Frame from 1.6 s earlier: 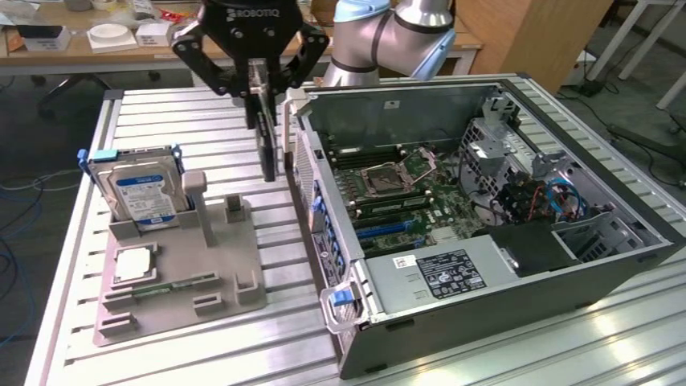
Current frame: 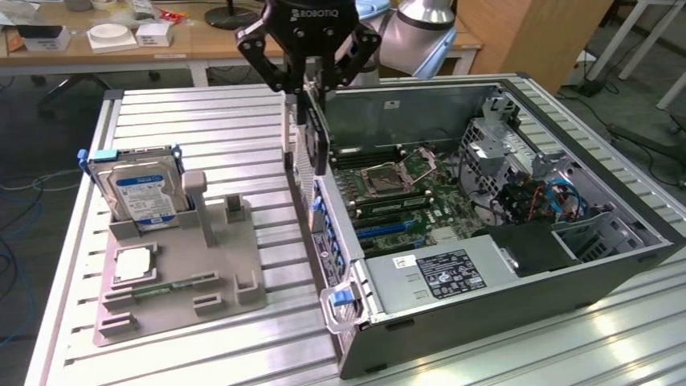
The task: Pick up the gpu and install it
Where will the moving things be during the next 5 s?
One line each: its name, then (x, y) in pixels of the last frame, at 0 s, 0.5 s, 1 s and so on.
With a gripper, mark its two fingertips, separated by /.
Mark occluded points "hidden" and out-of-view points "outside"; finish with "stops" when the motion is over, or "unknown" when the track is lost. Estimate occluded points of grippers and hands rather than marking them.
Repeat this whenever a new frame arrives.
graphics card: (314, 121) (324, 120) (335, 120) (345, 119) (355, 118) (365, 117) (375, 116) (383, 116) (390, 115) (397, 115) (402, 114)
gripper: (313, 123)/(299, 125) (325, 122)/(311, 124) (334, 121)/(320, 123) (343, 120)/(329, 122) (352, 119)/(338, 121) (361, 119)/(348, 120) (372, 118)/(359, 119) (381, 117)/(368, 118) (387, 116)/(374, 118) (393, 116)/(381, 117) (399, 115)/(386, 117)

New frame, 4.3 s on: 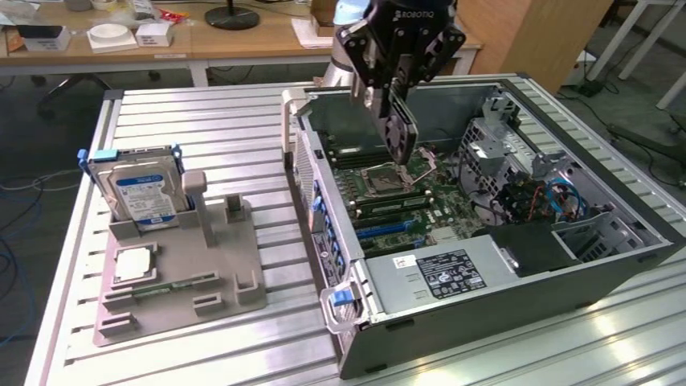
graphics card: (394, 115) (400, 114) (405, 114) (411, 114) (416, 114) (421, 113) (426, 113) (431, 113) (435, 112) (440, 112) (447, 112)
gripper: (391, 116)/(378, 117) (397, 115)/(384, 117) (402, 115)/(390, 116) (407, 114)/(395, 116) (412, 114)/(400, 116) (417, 114)/(405, 115) (422, 113)/(410, 115) (427, 113)/(415, 114) (432, 112)/(420, 114) (437, 112)/(425, 113) (444, 111)/(432, 113)

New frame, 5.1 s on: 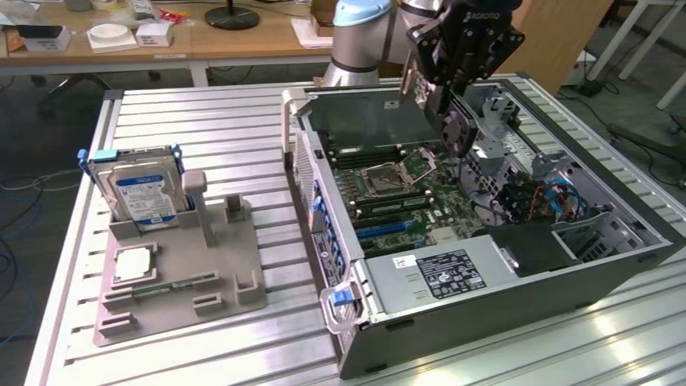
graphics card: (448, 112) (456, 111) (465, 110) (474, 109) stops
gripper: (446, 111)/(434, 112) (455, 110)/(444, 112) (464, 109)/(453, 111) (474, 108)/(463, 110) stops

